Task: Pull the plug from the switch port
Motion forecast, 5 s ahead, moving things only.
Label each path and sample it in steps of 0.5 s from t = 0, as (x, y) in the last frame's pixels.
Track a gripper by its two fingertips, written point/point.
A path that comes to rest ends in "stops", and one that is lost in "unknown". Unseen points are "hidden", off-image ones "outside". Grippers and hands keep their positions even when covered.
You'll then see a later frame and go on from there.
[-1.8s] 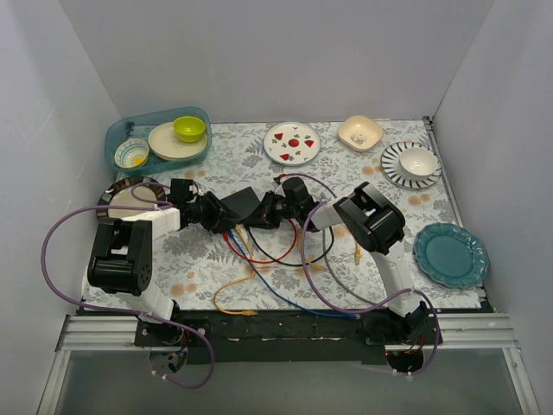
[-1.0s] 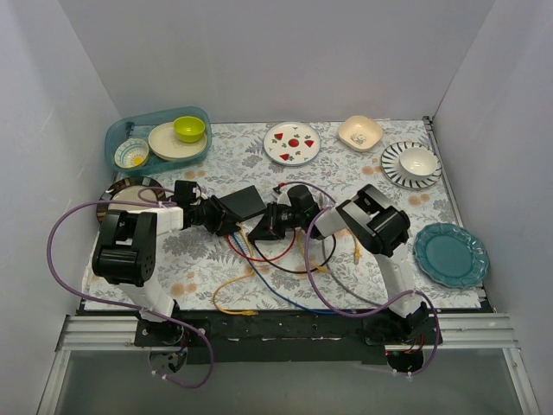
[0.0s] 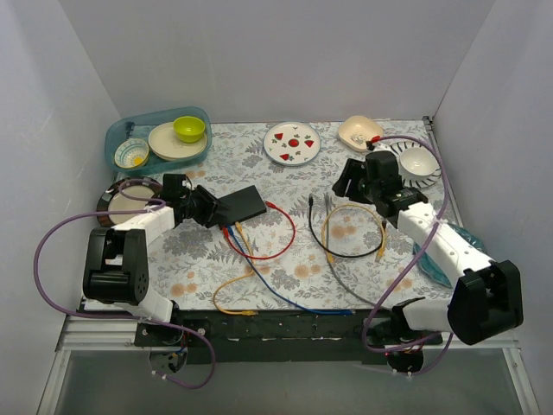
robot's left gripper: (226, 217)/(231, 208) (222, 207)/(227, 198) (223, 213)/(228, 205) (225, 215)/(229, 207) (224, 216)/(229, 208) (223, 218)/(228, 211) (218, 200)/(222, 192) (220, 197)/(225, 190) (211, 185)/(215, 177) (221, 197)/(226, 191) (222, 199)/(227, 192)
robot's right gripper: (333, 187)/(350, 191) (260, 213)/(269, 214) (238, 219)/(247, 220) (232, 225)/(239, 227) (233, 221)/(236, 223) (234, 220)/(236, 222) (239, 222)/(241, 225) stops

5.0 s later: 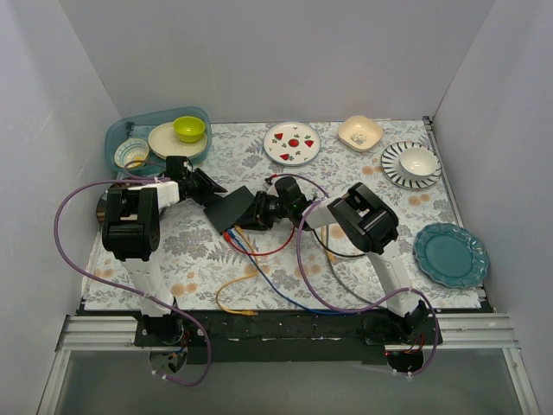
black network switch: (231, 209) (227, 213) (225, 214) (227, 213) (230, 211) (241, 207) stops
red cable: (263, 234) (260, 236) (259, 237) (258, 237) (270, 235) (303, 224) (301, 222) (292, 213) (288, 208) stops
yellow cable: (239, 278) (239, 279) (239, 280) (238, 283) (250, 276) (289, 251) (293, 248) (293, 251) (295, 257) (298, 266) (300, 271)
blue cable: (284, 286) (284, 287) (284, 288) (284, 288) (291, 284) (314, 271) (317, 271) stops
robot's left gripper: (222, 198)/(227, 192) (224, 200)/(228, 193) (219, 202)/(224, 195) (234, 242)/(238, 235) (229, 232)/(233, 224) (228, 215)/(233, 208) (230, 222)/(234, 214) (262, 236)/(269, 229) (275, 252)/(282, 246) (290, 275)/(295, 274) (243, 215)/(252, 208)
robot's right gripper: (236, 223)/(240, 227) (232, 230)/(234, 232) (233, 233)/(234, 233) (235, 234)/(236, 235) (260, 240)/(261, 241) (313, 187)/(314, 188) (298, 186)/(309, 187) (282, 189)/(292, 187) (287, 194)/(297, 192) (291, 200)/(300, 198) (277, 203)/(283, 202)

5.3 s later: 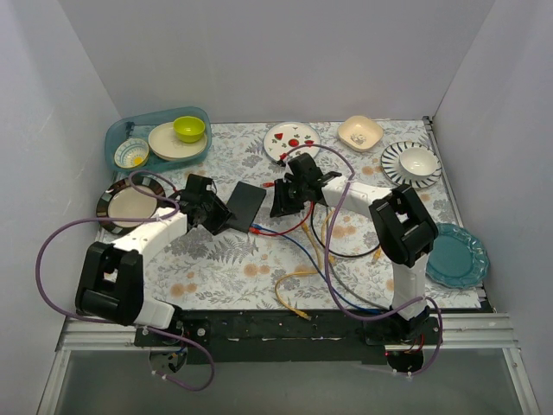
red cable: (288, 208) (288, 208) (286, 209) (284, 210) (283, 211) (283, 213) (284, 215) (288, 219) (286, 219) (278, 223) (280, 224)
blue cable: (319, 271) (319, 271) (318, 272) (317, 273) (317, 274) (318, 275) (320, 277) (322, 279) (322, 279) (323, 281) (331, 283)
robot's left gripper: (228, 225)/(236, 218) (231, 213)/(237, 205) (235, 208)/(240, 201) (234, 207)/(239, 200) (234, 207)/(239, 200) (239, 226)/(244, 219) (244, 225)/(249, 217) (245, 226)/(250, 219) (255, 237)/(260, 231) (249, 230)/(255, 224) (238, 222)/(244, 214)
robot's right gripper: (271, 215)/(276, 215) (258, 223)/(264, 224) (251, 225)/(257, 225) (248, 225)/(251, 226) (249, 226)/(250, 226) (250, 227)/(250, 227) (253, 230)/(253, 230) (258, 233)/(258, 233) (257, 233)/(257, 233) (262, 240)/(262, 240) (285, 226)/(286, 226)

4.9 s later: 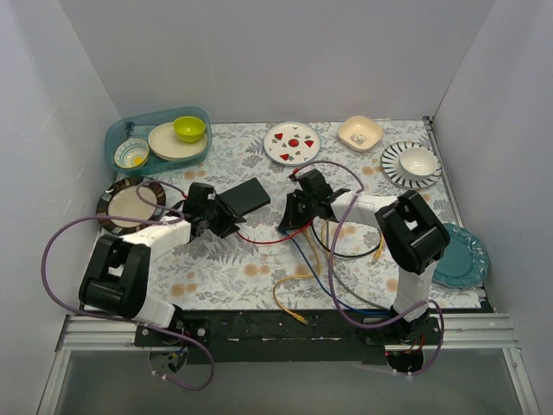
red cable: (279, 225) (280, 222) (274, 223) (273, 223) (270, 221) (266, 218) (268, 220) (276, 221) stops
robot's left gripper: (239, 227)/(245, 220) (234, 183)/(241, 174) (234, 198)/(239, 191) (223, 195)/(227, 188) (225, 195)/(229, 189) (221, 195)/(226, 189) (217, 187)/(221, 181) (224, 201)/(227, 194) (227, 195)/(230, 188) (238, 206)/(242, 200) (238, 206)/(242, 200)
robot's right gripper: (281, 228)/(281, 228) (263, 187)/(272, 188) (248, 219)/(256, 220) (234, 224)/(241, 225) (230, 219)/(234, 222) (231, 217)/(233, 219) (239, 226)/(242, 228) (240, 226)/(245, 229) (243, 227)/(247, 229) (242, 226)/(245, 228) (239, 225)/(243, 228)

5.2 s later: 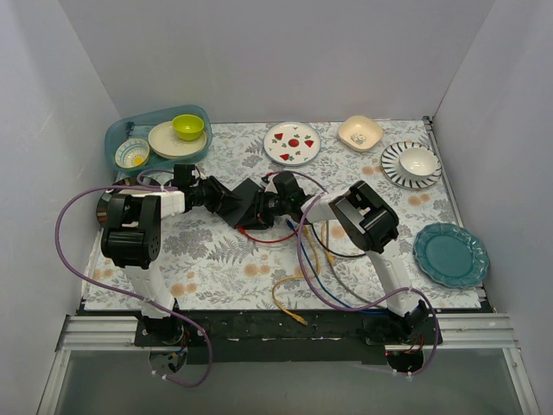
black cable: (345, 235) (345, 235) (345, 235) (345, 235) (345, 235) (354, 234) stops
red cable: (274, 221) (273, 221) (273, 222) (278, 228) (302, 231) (341, 222) (352, 235) stops
yellow cable: (298, 276) (298, 276) (298, 276) (298, 276) (298, 276) (299, 278) (299, 278) (299, 278) (303, 266) (316, 229) (335, 212)
robot's left gripper: (238, 206)/(242, 200) (239, 207)/(242, 201) (239, 217)/(242, 211) (241, 218)/(243, 212) (238, 216)/(241, 210) (226, 217)/(231, 209) (221, 237)/(227, 226) (223, 253)/(229, 243) (228, 260)/(235, 250) (227, 263)/(233, 253) (225, 263)/(231, 253)
robot's right gripper: (237, 225)/(241, 227) (238, 226)/(238, 226) (239, 227)/(239, 227) (246, 236)/(246, 236) (263, 245)/(263, 245) (314, 226)/(317, 226) (307, 193)/(332, 188) (311, 273)/(331, 253) (303, 288)/(318, 265) (299, 243)/(299, 243) (355, 223)/(355, 223)

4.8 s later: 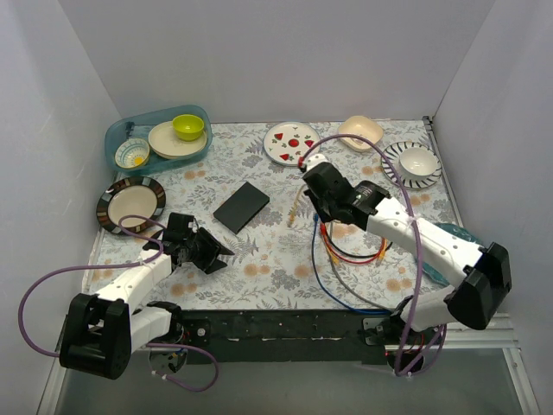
black network switch: (242, 207) (242, 207) (242, 207) (242, 207) (244, 210) (251, 225) (257, 244) (257, 242) (259, 235) stops
yellow cable: (324, 205) (352, 222) stops
robot's left gripper: (226, 263)/(233, 253) (218, 246)/(225, 237) (209, 229)/(214, 223) (209, 247)/(212, 243) (220, 232)/(223, 226) (223, 232)/(226, 226) (219, 240)/(223, 235) (228, 238)/(232, 233) (227, 237)/(231, 231) (194, 216)/(206, 201) (195, 234)/(216, 211)
robot's right gripper: (326, 209)/(326, 209) (330, 208)/(354, 202) (292, 196)/(292, 196) (272, 182)/(272, 182) (263, 191)/(263, 191) (278, 225)/(278, 225) (283, 258)/(283, 258) (286, 242)/(286, 242) (287, 225)/(287, 225) (299, 198)/(326, 194) (321, 212)/(351, 205)

